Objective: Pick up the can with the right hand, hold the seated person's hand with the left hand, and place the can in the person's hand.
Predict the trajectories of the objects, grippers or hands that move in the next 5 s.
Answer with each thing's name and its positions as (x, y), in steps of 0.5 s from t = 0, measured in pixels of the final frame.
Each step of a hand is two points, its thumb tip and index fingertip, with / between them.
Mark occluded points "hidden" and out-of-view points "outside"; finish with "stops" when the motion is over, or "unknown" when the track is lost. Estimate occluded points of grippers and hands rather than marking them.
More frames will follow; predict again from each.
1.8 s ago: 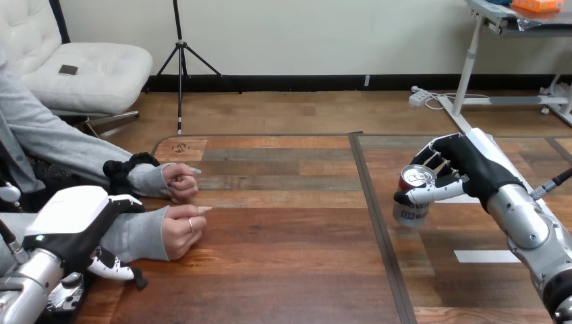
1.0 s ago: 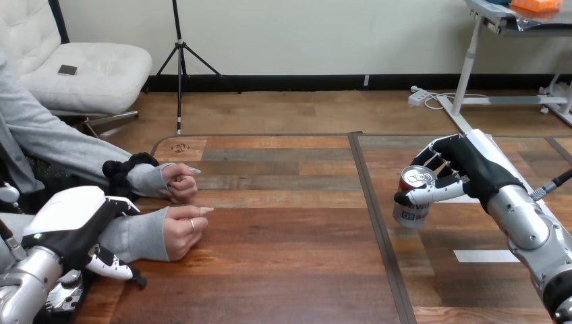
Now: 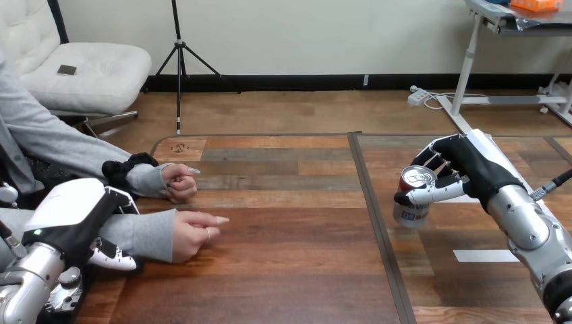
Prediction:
left robot hand: (139, 268)/(139, 217) (141, 265)/(140, 214) (143, 262)/(141, 212) (146, 259)/(142, 210) (147, 258)/(142, 209) (147, 256)/(141, 206) (148, 246)/(141, 196) (154, 235)/(146, 183) (158, 226)/(151, 175) (161, 219)/(153, 165) (165, 216)/(154, 162)
human hand (with ring) on the right: (227, 219)/(218, 233) (229, 221)/(220, 234) (230, 223)/(221, 234) (231, 221)/(222, 234) (231, 220)/(223, 232) (231, 216)/(223, 229) (231, 202)/(226, 216) (239, 187)/(247, 207) (243, 175)/(262, 200) (246, 165)/(268, 190) (249, 162)/(271, 187)

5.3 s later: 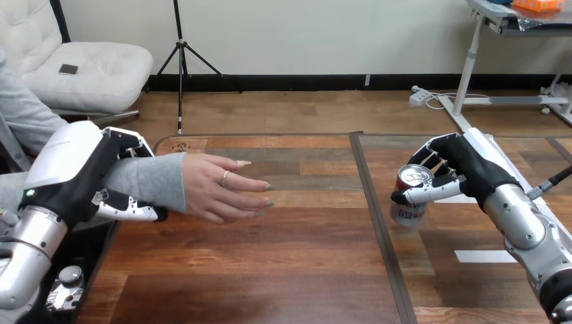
red and silver drink can: (411, 195) (405, 192) (391, 185) (376, 181) (361, 178) (345, 174) (330, 170) (314, 166) (305, 165) (296, 159) (291, 159)
left robot hand: (166, 216)/(155, 162) (173, 218)/(162, 166) (179, 219)/(168, 166) (186, 221)/(175, 169) (193, 222)/(182, 171) (199, 223)/(188, 172) (205, 224)/(193, 173) (209, 225)/(197, 174) (213, 223)/(200, 172) (216, 221)/(203, 170) (217, 220)/(203, 169)
right robot hand: (392, 196)/(408, 166) (387, 192)/(401, 163) (373, 187)/(388, 156) (358, 184)/(372, 152) (343, 182)/(356, 149) (328, 178)/(341, 145) (313, 175)/(326, 140) (298, 171)/(310, 136) (290, 170)/(301, 134) (279, 165)/(291, 128) (273, 165)/(285, 127)
human hand (with ring) on the right: (250, 163)/(272, 187) (255, 170)/(276, 193) (259, 173)/(282, 197) (264, 173)/(288, 201) (270, 174)/(295, 204) (274, 174)/(300, 207) (277, 172)/(305, 209) (278, 166)/(309, 211) (275, 159)/(313, 207) (276, 156)/(315, 200) (274, 156)/(308, 194)

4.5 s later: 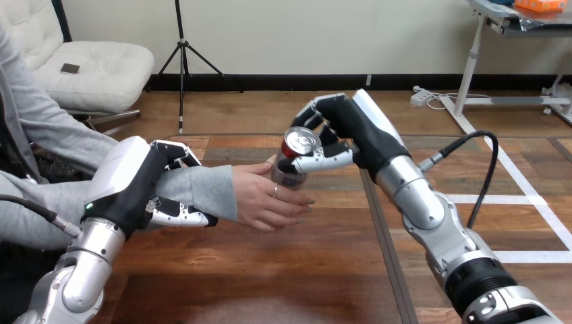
red and silver drink can: (296, 159) (291, 159) (286, 158) (281, 157) stops
left robot hand: (216, 221)/(203, 170) (217, 220)/(203, 169) (218, 220)/(203, 168) (218, 219)/(203, 167) (217, 218)/(202, 167) (217, 217)/(201, 166) (217, 217)/(203, 164) (219, 217)/(206, 163) (223, 215)/(210, 159) (234, 204)/(212, 146) (241, 193)/(218, 137)
right robot hand: (279, 165)/(291, 128) (273, 165)/(285, 127) (268, 165)/(279, 127) (263, 165)/(274, 126) (263, 165)/(274, 126) (262, 165)/(273, 125) (260, 164)/(269, 124) (256, 164)/(263, 122) (255, 161)/(259, 120) (265, 149)/(262, 118) (280, 140)/(270, 116)
human hand (with ring) on the right: (276, 156)/(315, 200) (274, 156)/(308, 194) (271, 157)/(302, 187) (269, 157)/(297, 182) (268, 156)/(296, 181) (268, 155)/(296, 181) (267, 155)/(297, 181) (267, 156)/(298, 180) (267, 157)/(300, 179) (267, 158)/(301, 178) (265, 162)/(300, 181)

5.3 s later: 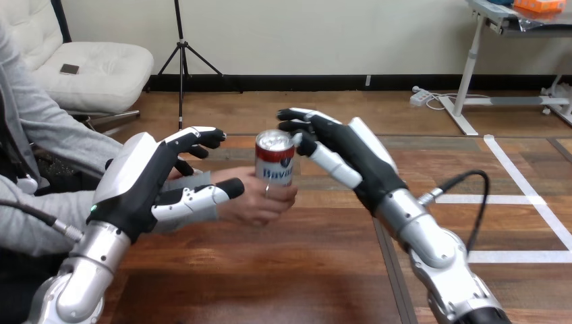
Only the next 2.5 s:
red and silver drink can: (274, 165) (267, 183) (250, 201) (223, 207) (199, 201) (184, 198)
left robot hand: (242, 186)/(225, 135) (226, 186)/(223, 140) (204, 195)/(208, 154) (187, 215)/(194, 171) (176, 218)/(181, 182) (175, 192)/(172, 186)
right robot hand: (295, 138)/(278, 115) (323, 136)/(303, 109) (350, 146)/(326, 116) (374, 167)/(347, 137) (388, 185)/(358, 158) (390, 195)/(358, 168)
human hand (with ring) on the right: (262, 168)/(297, 188) (253, 183)/(287, 207) (236, 200)/(269, 222) (210, 206)/(243, 225) (185, 204)/(219, 218) (170, 202)/(204, 215)

